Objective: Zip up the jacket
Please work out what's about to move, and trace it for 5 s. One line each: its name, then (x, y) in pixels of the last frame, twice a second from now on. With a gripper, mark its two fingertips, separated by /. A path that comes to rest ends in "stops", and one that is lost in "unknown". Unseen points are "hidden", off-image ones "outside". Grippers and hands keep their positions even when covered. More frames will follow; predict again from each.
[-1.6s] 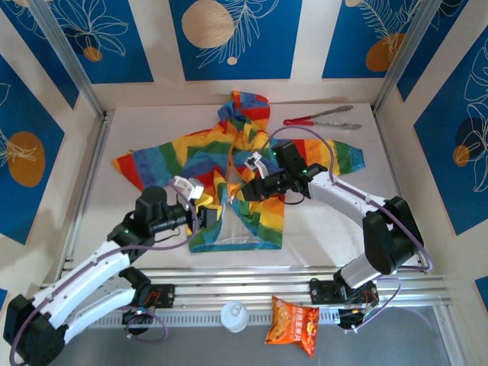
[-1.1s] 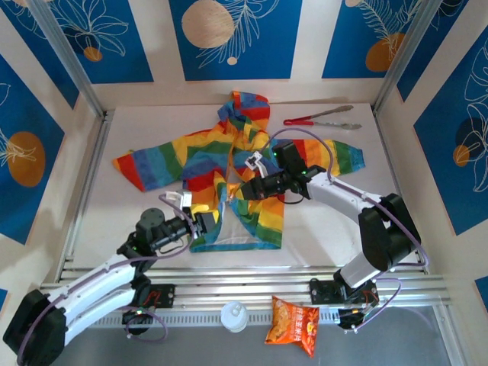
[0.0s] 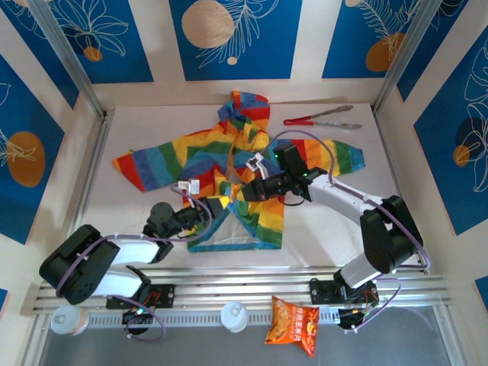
robot's left gripper: (228, 198)/(228, 199) (227, 199)/(227, 199) (224, 209)/(224, 209) (230, 210)/(230, 211) (232, 205)/(232, 205) (232, 204)/(232, 204) (231, 205)/(232, 205) (226, 212)/(226, 212) (219, 221)/(219, 221) (217, 224)/(217, 224) (219, 215)/(219, 215)
robot's right gripper: (238, 198)/(238, 198) (236, 198)/(236, 198) (243, 199)/(247, 198) (239, 212)/(243, 210) (233, 214)/(238, 212) (239, 211)/(240, 211) (240, 212)/(241, 212) (236, 215)/(236, 215) (231, 221)/(231, 221) (225, 229)/(225, 229) (228, 228)/(232, 223)

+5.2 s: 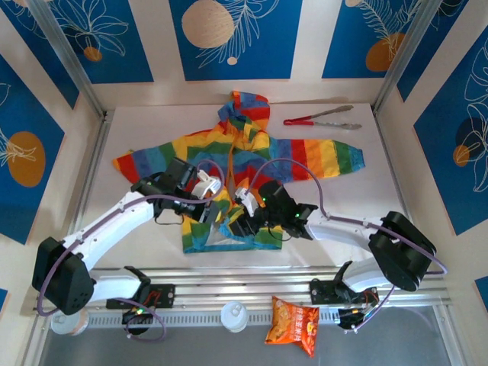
robot's right gripper: (228, 226)/(232, 220) (224, 227)/(227, 220) (222, 220)/(222, 220) (224, 221)/(224, 220) (225, 226)/(225, 226) (226, 223)/(226, 223) (226, 221)/(227, 220) stops

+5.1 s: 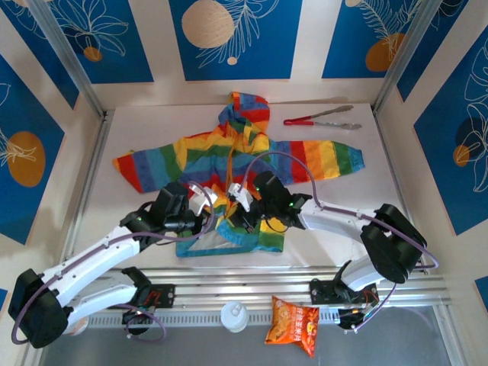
robot's left gripper: (219, 220)/(219, 220) (216, 219)/(216, 220) (211, 217)/(212, 217) (208, 218)/(209, 219) (205, 219)/(206, 219) (204, 219)/(204, 219) (203, 220)/(203, 221) (202, 219)/(202, 220) (201, 219)/(202, 219) stops
robot's right gripper: (228, 217)/(228, 217) (227, 214)/(227, 214) (225, 208)/(225, 207) (226, 206)/(226, 206) (228, 201)/(228, 201) (229, 192)/(229, 192) (229, 188)/(229, 188) (228, 181)/(228, 180) (230, 172)/(231, 172) (233, 164)/(234, 164) (235, 154)/(235, 154)

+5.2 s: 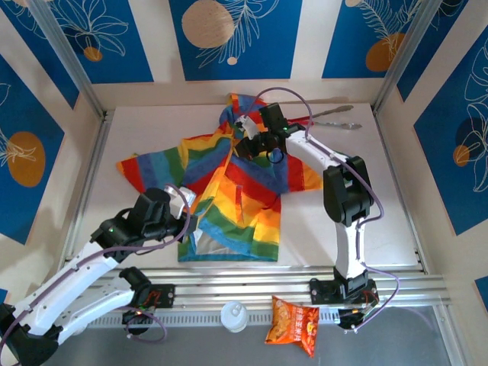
robot's left gripper: (197, 220)/(198, 220) (197, 222)/(198, 222) (197, 223)/(198, 223) (196, 224)/(196, 224) (196, 224)/(196, 224) (200, 221)/(200, 221) (202, 220)/(203, 220) (181, 220)/(194, 222) (162, 187)/(186, 193) (149, 171)/(176, 173) (139, 190)/(165, 188)
robot's right gripper: (236, 150)/(236, 150) (240, 143)/(240, 143) (243, 134)/(243, 134) (245, 122)/(246, 122) (251, 115)/(251, 115) (251, 112)/(251, 112) (255, 111)/(258, 110) (264, 112)/(271, 111) (268, 133)/(280, 130) (299, 167)/(319, 163) (325, 182)/(350, 186)

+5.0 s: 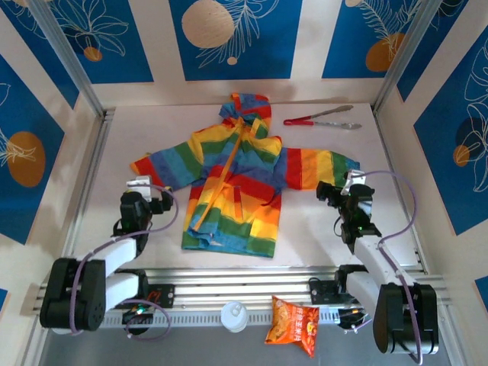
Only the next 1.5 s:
robot's left gripper: (139, 190)/(165, 188) (141, 180)/(167, 180) (143, 172)/(169, 172) (144, 174)/(170, 174)
robot's right gripper: (325, 182)/(350, 186) (320, 179)/(345, 182) (313, 170)/(336, 171) (308, 166)/(332, 165)

